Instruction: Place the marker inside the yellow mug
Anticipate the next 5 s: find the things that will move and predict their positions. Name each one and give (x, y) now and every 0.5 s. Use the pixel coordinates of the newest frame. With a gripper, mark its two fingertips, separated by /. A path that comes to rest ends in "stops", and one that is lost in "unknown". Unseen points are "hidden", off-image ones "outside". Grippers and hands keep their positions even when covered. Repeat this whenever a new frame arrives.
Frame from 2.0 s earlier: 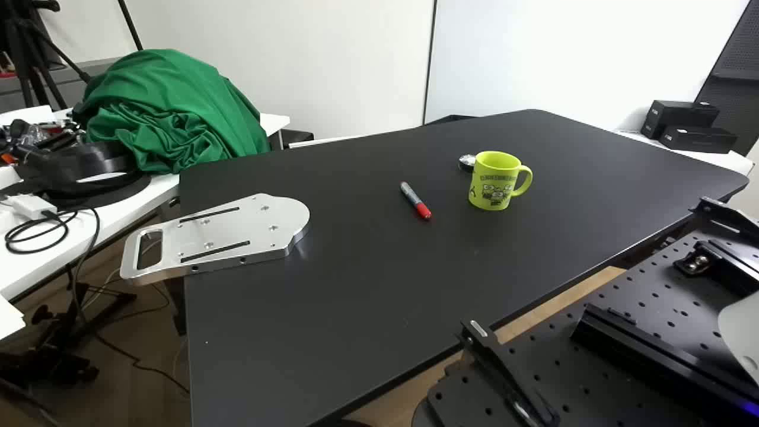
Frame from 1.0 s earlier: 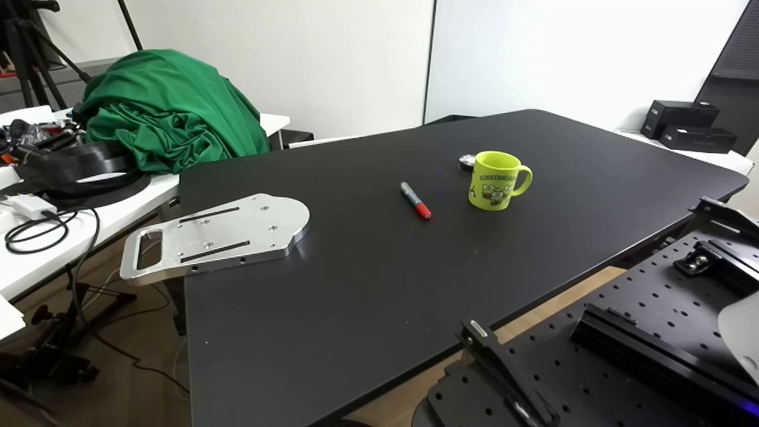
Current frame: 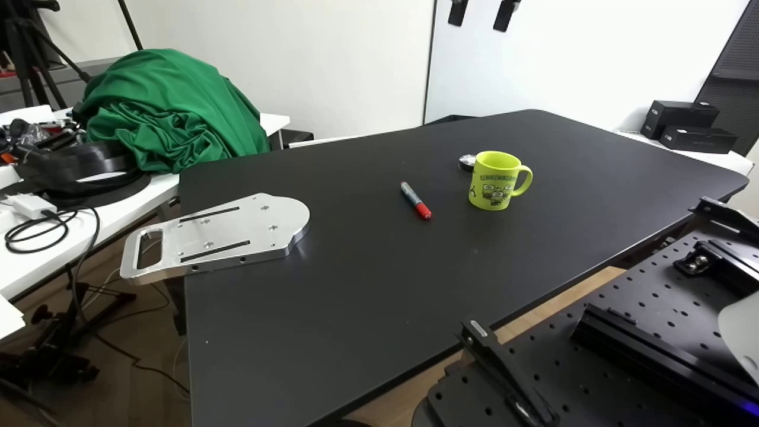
grey marker with red cap: (415, 200) (415, 200) (415, 200) (415, 200) (415, 200) (415, 200) (415, 200) (415, 200) (416, 200) (422, 199) (433, 195)
gripper: (496, 30)/(455, 26) (494, 51)/(454, 49) (475, 44)/(430, 42) (459, 93)/(415, 94) (445, 141)/(404, 146) (430, 168)/(392, 173) (433, 182)/(395, 187) (441, 190)/(404, 195) (446, 195)/(409, 200) (444, 200)/(420, 204) (439, 199)/(430, 200)

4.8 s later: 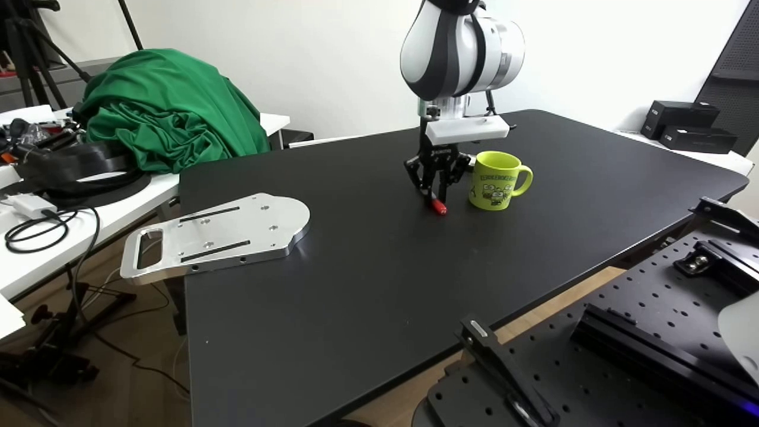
grey marker with red cap: (433, 197) (434, 190) (430, 144) (444, 111) (484, 113) (501, 127) (495, 140) (491, 151) (491, 161) (491, 171) (491, 178)
gripper: (440, 199)/(428, 201) (440, 196)/(431, 197) (427, 159)/(417, 159) (446, 111)/(436, 108) (493, 120)/(483, 117) (514, 124)/(503, 121) (507, 130)/(496, 127) (493, 150)/(484, 146) (478, 124)/(449, 111) (473, 118)/(425, 101) (477, 119)/(429, 102)

